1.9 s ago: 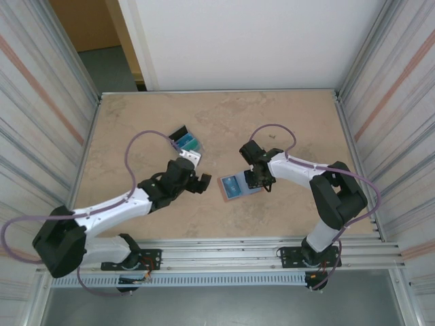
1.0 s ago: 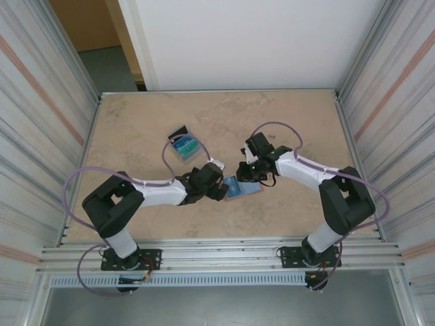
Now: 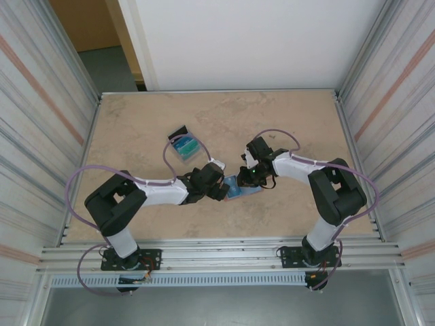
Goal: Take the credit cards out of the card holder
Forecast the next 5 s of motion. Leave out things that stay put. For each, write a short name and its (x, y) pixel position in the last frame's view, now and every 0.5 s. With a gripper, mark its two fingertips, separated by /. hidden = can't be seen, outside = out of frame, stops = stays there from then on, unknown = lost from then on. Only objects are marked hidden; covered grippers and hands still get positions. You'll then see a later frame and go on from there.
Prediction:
robot's left gripper: (205, 174)/(225, 184) (204, 174)/(225, 185) (205, 174)/(225, 184) (204, 173)/(225, 184) (203, 173)/(224, 183) (203, 173)/(224, 183) (203, 173)/(224, 183) (204, 172)/(224, 183) (212, 165)/(233, 176) stops

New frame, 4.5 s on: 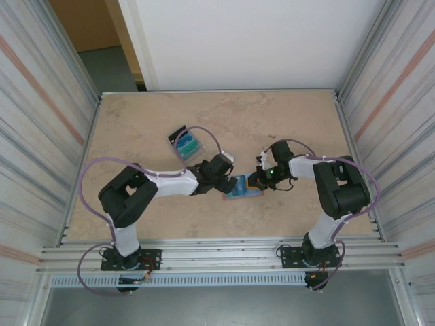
blue credit card: (239, 185) (239, 185) (238, 184) (241, 179) (247, 170) (241, 164) (227, 159) (223, 160) (219, 158) (211, 150) (203, 142)
robot's left gripper: (212, 167)/(232, 178) (212, 167)/(232, 179) (212, 168)/(232, 179) (211, 168)/(231, 180) (209, 159)/(230, 171) (203, 153)/(224, 157) (210, 151)/(223, 155) (224, 156)/(227, 158) (222, 155)/(222, 155) (208, 143)/(208, 143) (202, 138)/(202, 138)
robot's right gripper: (245, 185)/(246, 185) (244, 180)/(246, 182) (242, 179)/(242, 179) (249, 178)/(250, 178) (255, 169)/(256, 169) (242, 158)/(243, 158) (233, 155)/(233, 155) (229, 157)/(229, 157) (228, 155)/(232, 151) (218, 148)/(219, 147) (209, 146)/(209, 145)

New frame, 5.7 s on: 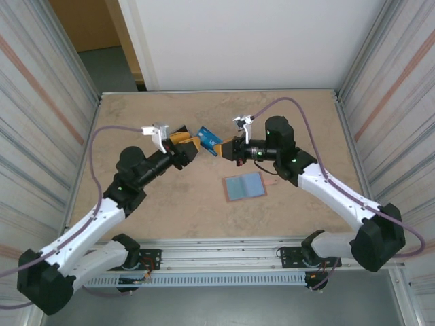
blue credit card: (209, 141) (220, 161) (222, 173) (222, 173) (217, 169) (196, 148) (185, 137) stops
robot's left gripper: (188, 133)/(197, 137) (200, 140)/(208, 154) (215, 154)/(217, 166) (220, 167)/(220, 174) (220, 169)/(220, 169) (193, 144)/(193, 144) (184, 135)/(184, 135) (183, 135)/(183, 135) stops
robot's right gripper: (214, 146)/(214, 146) (225, 164)/(226, 163) (227, 175)/(227, 174) (227, 174)/(227, 174) (225, 178)/(229, 167) (235, 167)/(250, 149) (237, 157)/(256, 144) (238, 157)/(257, 144) (241, 157)/(260, 143) (242, 157)/(262, 144) (246, 152)/(267, 141)

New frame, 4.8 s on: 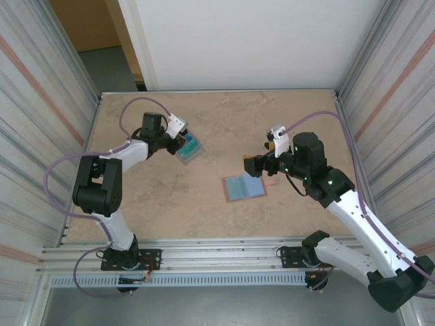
pink card holder with clear sleeves: (245, 187) (245, 187) (245, 187) (245, 187) (245, 187) (245, 187) (245, 186) (245, 186) (247, 185) (252, 181) (253, 180)
robot's left gripper: (181, 136)/(184, 138) (180, 126)/(187, 133) (147, 135)/(172, 141) (131, 152)/(156, 149) (131, 155)/(156, 152) (132, 157)/(157, 154) (132, 157)/(157, 154) (134, 157)/(158, 154) (136, 152)/(160, 150) (136, 150)/(160, 149) (137, 149)/(162, 148)
robot's right gripper: (244, 156)/(264, 144) (242, 155)/(264, 145) (231, 170)/(252, 159) (229, 188)/(241, 182) (225, 191)/(235, 186) (226, 195)/(238, 188) (227, 194)/(238, 188) (229, 193)/(236, 189) (233, 188)/(238, 186) (239, 182)/(246, 180) (251, 178)/(259, 176)

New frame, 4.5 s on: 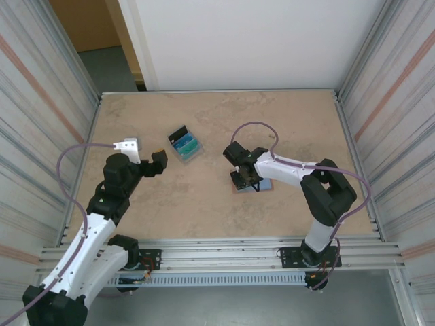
teal credit card: hidden hidden (247, 180) (247, 180) (248, 181) (248, 181) (247, 182) (237, 185) stops
robot's left gripper: (136, 150)/(160, 149) (137, 149)/(161, 148) (158, 150)/(183, 154) (192, 154)/(215, 163) (206, 161)/(228, 168) (203, 163)/(226, 169) (200, 163)/(223, 169) (199, 164)/(222, 170) (204, 169)/(226, 176) stops
robot's right gripper: (239, 182)/(246, 180) (251, 178)/(258, 176) (263, 180)/(271, 179) (272, 175)/(279, 175) (255, 174)/(260, 175) (249, 179)/(255, 179) (246, 181)/(253, 181) (234, 184)/(240, 185) (238, 184)/(242, 185) stops

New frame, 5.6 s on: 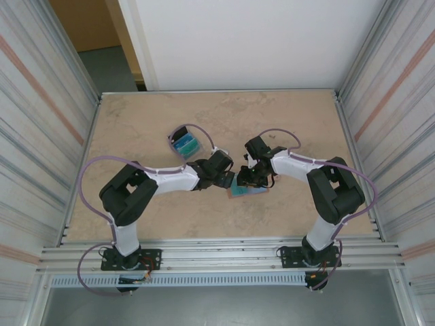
robot's right gripper: (238, 183)/(244, 184) (238, 184)/(245, 185) (238, 183)/(242, 185) (240, 180)/(241, 181) (241, 179)/(243, 180) (243, 178)/(244, 180) (244, 179)/(244, 179) (248, 179)/(248, 179) stops

